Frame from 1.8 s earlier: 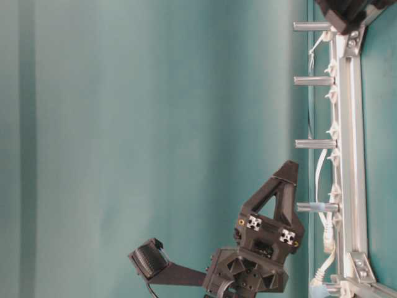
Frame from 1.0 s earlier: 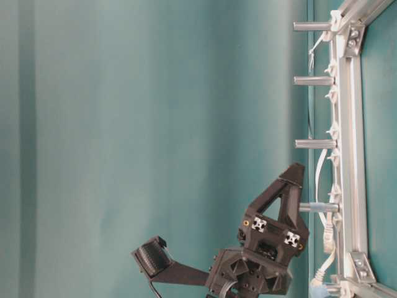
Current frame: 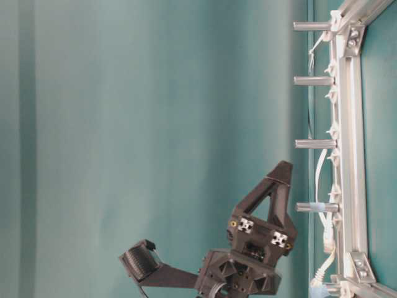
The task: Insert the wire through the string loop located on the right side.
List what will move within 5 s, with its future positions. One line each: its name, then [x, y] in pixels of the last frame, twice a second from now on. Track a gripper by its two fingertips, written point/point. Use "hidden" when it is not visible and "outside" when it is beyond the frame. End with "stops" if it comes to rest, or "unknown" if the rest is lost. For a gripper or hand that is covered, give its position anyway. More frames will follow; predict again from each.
left gripper: [287, 162]/[286, 163] [289, 159]/[288, 161] [288, 158]/[287, 159] [287, 157]/[286, 158] [287, 156]/[285, 158] stops

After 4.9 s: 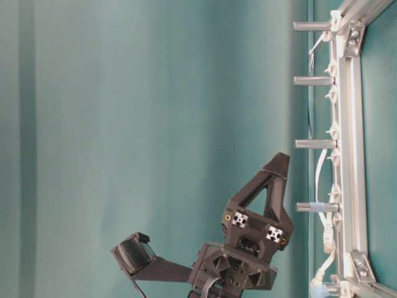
left gripper: [285, 154]/[283, 155] [289, 156]/[288, 157] [309, 156]/[305, 157] [340, 156]/[332, 157] [365, 155]/[354, 156] outside outside outside outside outside outside

